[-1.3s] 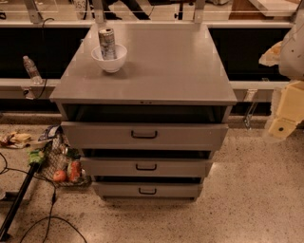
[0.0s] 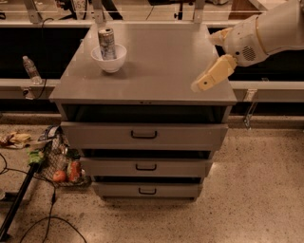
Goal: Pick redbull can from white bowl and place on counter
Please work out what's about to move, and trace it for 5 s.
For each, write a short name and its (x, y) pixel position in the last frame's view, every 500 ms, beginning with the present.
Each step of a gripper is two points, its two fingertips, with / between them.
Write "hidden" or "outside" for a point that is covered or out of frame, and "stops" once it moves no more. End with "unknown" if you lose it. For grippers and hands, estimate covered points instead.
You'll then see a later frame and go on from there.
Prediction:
redbull can: (108, 47) (108, 47) (108, 47) (108, 47) (108, 47) (108, 47) (108, 47) (108, 44) (118, 35) (131, 24) (150, 19)
white bowl: (109, 58) (109, 58) (109, 58) (109, 58) (109, 58) (109, 58) (109, 58) (109, 58) (111, 57) (114, 56) (115, 55)
robot gripper with yellow fingers: (194, 88)/(209, 38) (165, 76)/(186, 39) (152, 71)/(176, 39) (141, 69)/(165, 37) (121, 62)/(140, 33) (101, 55)/(116, 28) (92, 49)/(103, 28) (92, 42)/(100, 29) (102, 30)/(111, 19) (115, 14)/(125, 6) (134, 8)/(146, 0)

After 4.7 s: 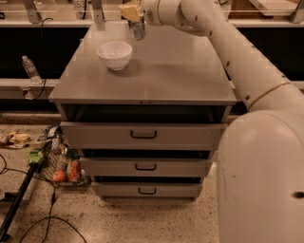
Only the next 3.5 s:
redbull can: (135, 20) (154, 22) (165, 32) (168, 39) (168, 46) (168, 52) stops
robot gripper with yellow fingers: (120, 9)/(130, 1) (139, 12)/(150, 4) (151, 26)/(163, 15) (154, 31)/(166, 22) (155, 38)/(167, 29) (153, 46)/(168, 35) (147, 53)/(169, 37) (157, 59)/(185, 35)

